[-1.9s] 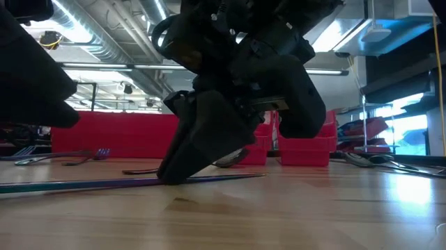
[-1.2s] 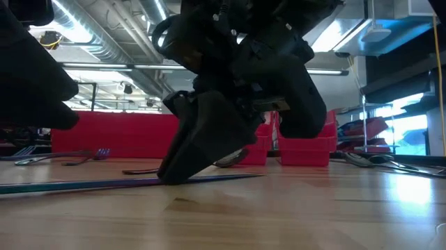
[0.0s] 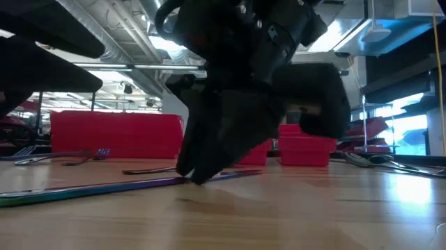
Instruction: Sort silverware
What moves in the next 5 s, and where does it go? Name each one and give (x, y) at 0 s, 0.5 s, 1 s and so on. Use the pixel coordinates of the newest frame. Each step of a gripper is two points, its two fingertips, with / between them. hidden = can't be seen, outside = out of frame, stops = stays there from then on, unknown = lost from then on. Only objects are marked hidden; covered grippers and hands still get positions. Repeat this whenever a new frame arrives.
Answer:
iridescent table knife: (125, 186) (125, 186) (125, 186) (125, 186) (125, 186) (126, 186) (127, 186) (126, 185) (126, 180) (123, 173) (120, 170)
robot's left gripper: (102, 80)/(105, 51) (102, 38)/(103, 7) (22, 95)/(3, 68) (9, 115)/outside (8, 116)/outside (8, 117)/outside (8, 117)/outside (9, 126)/outside outside outside (35, 164)/(33, 144)
robot's right gripper: (194, 184)/(184, 178) (189, 141)/(168, 135) (191, 182)/(170, 174) (170, 176)/(157, 171) (189, 180)/(175, 177) (192, 198)/(179, 194) (189, 198)/(184, 197) (184, 197)/(179, 194) (172, 182)/(168, 179) (170, 170)/(166, 167) (165, 166)/(161, 162)

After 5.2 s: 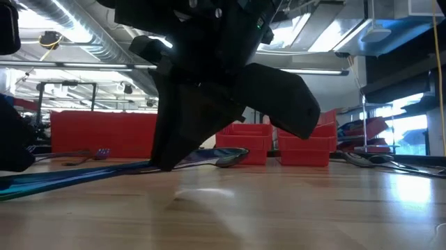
iridescent table knife: (120, 170) (120, 170) (120, 169) (120, 169) (120, 168) (120, 168) (118, 168) (110, 161) (123, 158) (131, 155) (132, 154)
robot's left gripper: (40, 162)/(40, 140) (51, 183)/(62, 135) (76, 193)/(99, 152) (103, 188)/(127, 142) (107, 194)/(129, 150) (114, 210)/(136, 170) (118, 210)/(142, 172) (120, 205)/(128, 192) (122, 202)/(122, 202) stops
robot's right gripper: (165, 165)/(161, 162) (164, 165)/(161, 161) (164, 164)/(161, 161) (164, 164)/(160, 160) (164, 164)/(160, 160) (164, 164)/(160, 160) (164, 164)/(160, 160) (163, 163)/(160, 159) (169, 165)/(164, 161) (175, 145)/(170, 142) (199, 146)/(173, 133)

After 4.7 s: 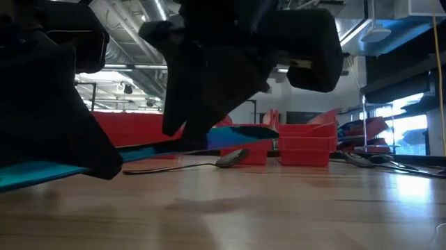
iridescent table knife: (132, 153) (132, 154) (139, 152) (192, 119) (245, 85) (287, 57) (287, 53) (291, 51) (301, 51) (299, 67) (294, 86)
robot's left gripper: (120, 204)/(120, 204) (126, 202)/(126, 202) (142, 190)/(142, 190) (218, 148)/(218, 148) (286, 77)/(286, 77) (290, 66)/(290, 66) (287, 70)/(288, 70) (280, 44)/(280, 44) (301, 51)/(301, 51) (303, 72)/(303, 72) (296, 89)/(296, 89)
robot's right gripper: (187, 144)/(172, 137) (199, 121)/(180, 113) (225, 84)/(216, 84) (266, 66)/(264, 67) (331, 69)/(334, 70) (352, 78)/(357, 78) (354, 78)/(359, 76) (352, 77)/(357, 76) (355, 82)/(358, 83) stops

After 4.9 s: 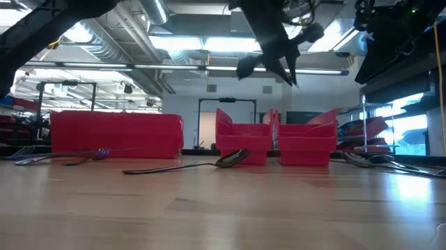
iridescent table knife: (294, 83) (292, 95) (294, 109) (299, 121) hidden hidden hidden hidden hidden hidden hidden
robot's left gripper: (293, 84)/(293, 84) (287, 100)/(287, 100) (292, 111)/(292, 111) (296, 117)/(296, 117) (299, 124)/(308, 121) (313, 75)/(323, 69) (303, 40)/(312, 35) (312, 25)/(321, 20) outside outside (314, 2)/outside
robot's right gripper: (356, 82)/(359, 84) (356, 82)/(359, 84) (356, 82)/(359, 84) (356, 82)/(359, 84) (356, 82)/(359, 84) (356, 82)/(359, 83) (355, 81)/(358, 83) (354, 81)/(357, 83) (352, 79)/(355, 81) (351, 78)/(354, 81) (336, 53)/(337, 61)

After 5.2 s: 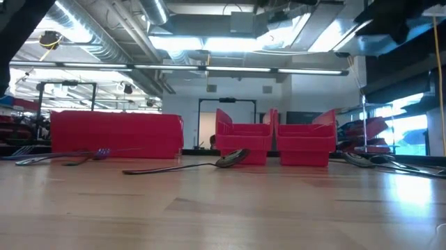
silver spoon: (190, 165) (190, 165) (190, 165) (190, 165) (190, 165) (190, 165) (190, 165) (193, 160) (194, 151) stops
robot's left gripper: (315, 4)/outside outside outside (238, 11)/(238, 9) (174, 96)/(174, 96) (153, 114)/(153, 114) (153, 114)/(153, 114) (155, 113)/(155, 113) (153, 116)/(153, 116) (140, 131)/(140, 131) (105, 140)/(105, 140)
robot's right gripper: (351, 28)/(351, 38) (358, 8)/(354, 20) (348, 9)/(341, 21) (291, 6)/(287, 21) (223, 63)/(223, 66) (214, 134)/(214, 134) (230, 143)/(230, 143) (231, 160)/(231, 160) (230, 168)/(230, 168) (242, 178)/(242, 178) (255, 187)/(255, 187)

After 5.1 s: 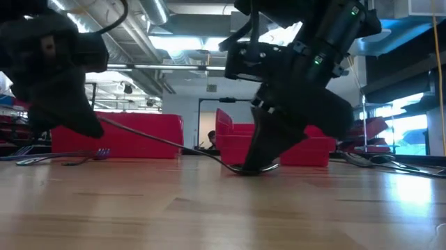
robot's left gripper: (102, 137)/(102, 137) (76, 140)/(76, 140) (63, 144)/(78, 123) (59, 155)/(99, 107) (84, 173)/(128, 117) (97, 170)/(137, 116) (110, 167)/(148, 117) (119, 162)/(155, 109) (120, 161)/(154, 112) (125, 156)/(159, 107) (134, 154)/(166, 108)
robot's right gripper: (256, 187)/(256, 187) (247, 179)/(247, 179) (249, 179)/(249, 179) (247, 175)/(247, 175) (247, 175)/(247, 175) (245, 177)/(245, 177) (242, 176)/(242, 176) (236, 170)/(236, 170) (239, 172)/(239, 172) (242, 177)/(242, 177) (242, 178)/(242, 178)

